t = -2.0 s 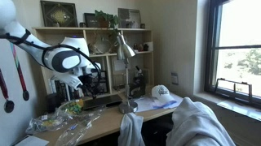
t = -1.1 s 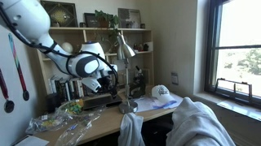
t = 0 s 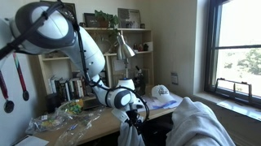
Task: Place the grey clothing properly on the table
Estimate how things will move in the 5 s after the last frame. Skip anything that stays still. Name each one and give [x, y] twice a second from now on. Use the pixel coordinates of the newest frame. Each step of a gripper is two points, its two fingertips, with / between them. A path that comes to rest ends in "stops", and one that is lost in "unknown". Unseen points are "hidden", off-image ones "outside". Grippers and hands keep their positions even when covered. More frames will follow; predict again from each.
grey clothing: [131, 132] [131, 132] [131, 132] [131, 132] [132, 132] [134, 132] [137, 133] [132, 128] [124, 122] [115, 116] [104, 109]
clear plastic bag: [77, 128] [77, 128] [77, 128] [77, 128] [77, 128] [77, 128] [77, 128] [77, 129] [75, 129] [73, 131] [69, 132]
gripper: [140, 133]/[131, 126] outside/[137, 143] outside outside outside outside [146, 134]/[145, 133] [136, 117]/[134, 116] [123, 101]/[122, 100] [107, 94]/[106, 93] [101, 87]/[99, 87]

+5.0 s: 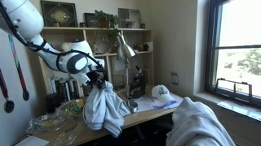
grey clothing: [104, 109] [104, 104] [106, 106] [107, 109] [107, 112] stops
gripper: [101, 87]/[99, 87] [98, 80]/[97, 80] [98, 85]/[97, 84] [102, 91]/[99, 89] [109, 93]/[102, 89] [109, 91]/[100, 87] [106, 85]/[97, 81] [105, 86]/[96, 82] [113, 91]/[102, 88] [122, 97]/[111, 94] [122, 97]/[111, 94]

